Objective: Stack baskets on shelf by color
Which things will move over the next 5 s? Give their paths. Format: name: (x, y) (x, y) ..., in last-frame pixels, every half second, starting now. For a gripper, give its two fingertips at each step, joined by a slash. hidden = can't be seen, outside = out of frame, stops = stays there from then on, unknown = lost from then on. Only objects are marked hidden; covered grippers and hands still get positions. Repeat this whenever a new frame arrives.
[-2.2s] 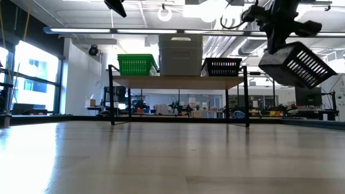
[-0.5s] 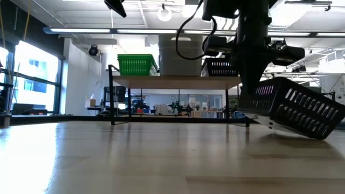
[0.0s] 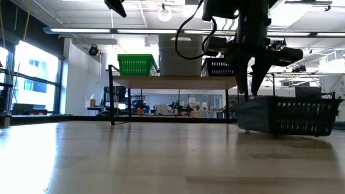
black slotted plastic basket: (287, 116) (284, 119) (284, 119) (284, 119) (283, 114) (271, 84) (245, 41) (222, 21) (218, 24) (223, 38) (224, 52)
robot's right gripper: (241, 97)/(249, 98) (248, 77)/(255, 81) (281, 70)/(275, 76) (283, 90)/(276, 94) (298, 128)/(291, 128) (268, 86)/(268, 86) (248, 40)/(248, 40) (216, 26)/(216, 26) (218, 21)/(218, 21) (218, 39)/(218, 39) (226, 56)/(226, 56)

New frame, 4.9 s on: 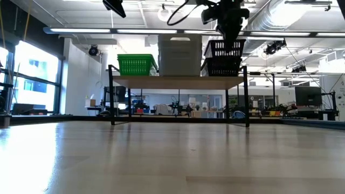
black slotted plastic basket: (224, 51) (225, 53) (223, 52) (222, 53) (223, 57) (223, 57) (223, 60) (222, 65) stops
robot's left gripper: (124, 17)/(123, 14) (124, 17)/(124, 14) (126, 18)/(125, 16) (126, 19)/(125, 17) (126, 19)/(125, 17) (126, 19)/(125, 17) (126, 19)/(125, 17) (125, 17)/(125, 15) (114, 4)/outside (97, 1)/outside (81, 20)/(79, 14)
robot's right gripper: (225, 55)/(225, 55) (225, 56)/(225, 56) (222, 56)/(222, 56) (222, 56)/(222, 56) (223, 56)/(221, 56) (223, 46)/(223, 46) (222, 52)/(222, 52) (225, 41)/(225, 42) (210, 25)/(212, 27) (202, 17)/(205, 19) (201, 16)/(203, 18)

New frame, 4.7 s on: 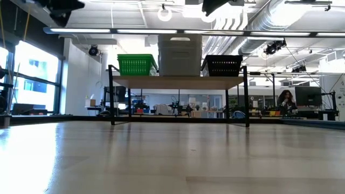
robot's left gripper: (88, 7)/(86, 1) (84, 26)/(81, 21) (95, 50)/(94, 45) (96, 58)/(96, 54) stops
robot's right gripper: (202, 17)/(204, 19) (201, 16)/(203, 18) (219, 8)/(221, 10) outside (270, 15)/(270, 18) (267, 42)/(267, 45) (271, 44)/(269, 50) (265, 53)/(263, 59) stops

